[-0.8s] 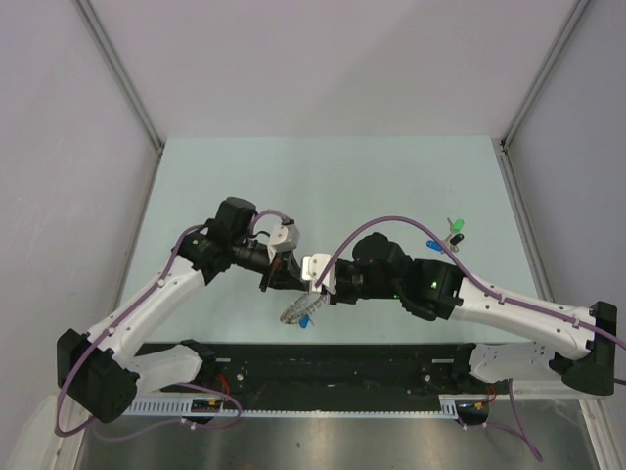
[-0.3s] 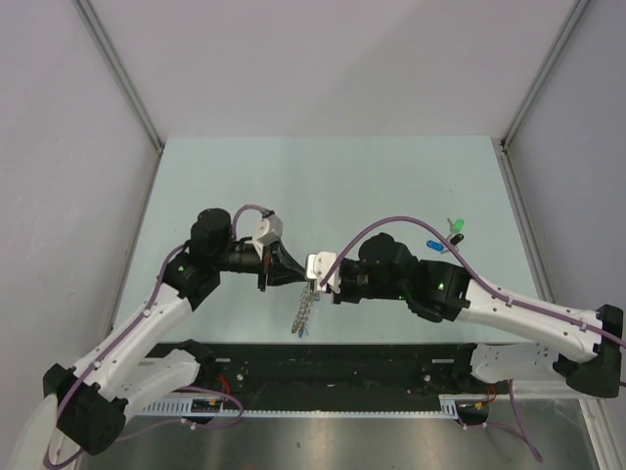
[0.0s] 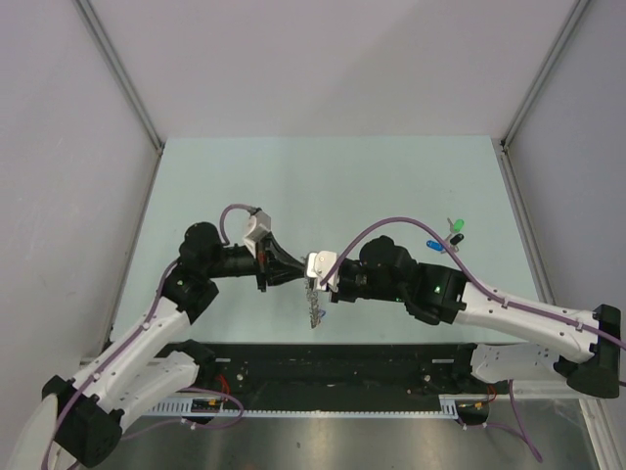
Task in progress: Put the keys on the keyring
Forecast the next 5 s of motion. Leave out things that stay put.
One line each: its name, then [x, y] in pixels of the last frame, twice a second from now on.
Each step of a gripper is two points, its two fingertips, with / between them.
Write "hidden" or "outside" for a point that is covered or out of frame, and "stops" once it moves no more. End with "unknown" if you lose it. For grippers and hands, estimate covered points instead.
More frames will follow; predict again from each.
large metal keyring with tagged keys: [312, 299] [321, 306] [322, 310] [320, 312] [320, 313] [319, 312] [317, 302] [313, 287] [310, 270] [305, 248] [302, 229]
robot's left gripper: [310, 271]/[310, 271] [304, 263]/[305, 269] [308, 260]/[308, 277] [316, 280]/[314, 290] [318, 285]/[317, 292] [318, 287]/[318, 287] [318, 271]/[318, 271] [317, 261]/[317, 261] [313, 244]/[313, 244] [298, 219]/[298, 219] [299, 189]/[299, 189]
robot's right gripper: [313, 279]/[313, 279] [317, 286]/[317, 286] [319, 287]/[319, 287] [320, 288]/[320, 288] [320, 289]/[320, 289] [322, 285]/[322, 285] [324, 277]/[324, 277] [325, 268]/[325, 268] [324, 254]/[328, 246] [345, 226]/[371, 208] [370, 219]/[401, 204]

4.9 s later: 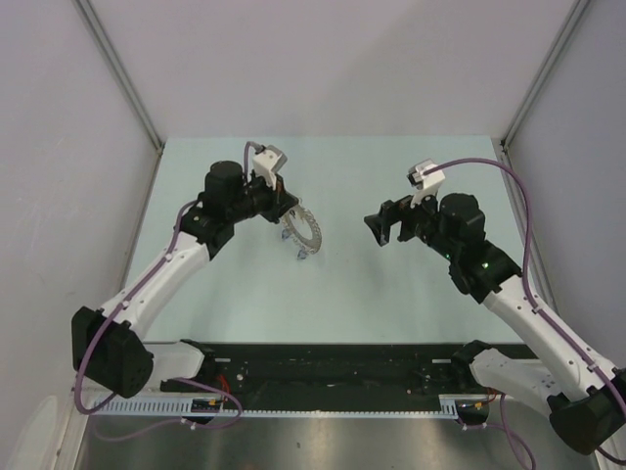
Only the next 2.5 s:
large metal keyring with tagged keys: [301, 229] [306, 230] [305, 235] [299, 242] stops
robot's left gripper: [297, 200]/[297, 200] [300, 176]/[300, 176] [284, 239]/[287, 239] [228, 225]/[260, 224] [173, 235]/[211, 230] [164, 247]/[201, 241]
robot's right gripper: [367, 217]/[397, 202] [379, 220]/[412, 205] [387, 230]/[420, 215] [404, 235]/[440, 222] [439, 235]/[481, 229] [448, 242]/[490, 239]

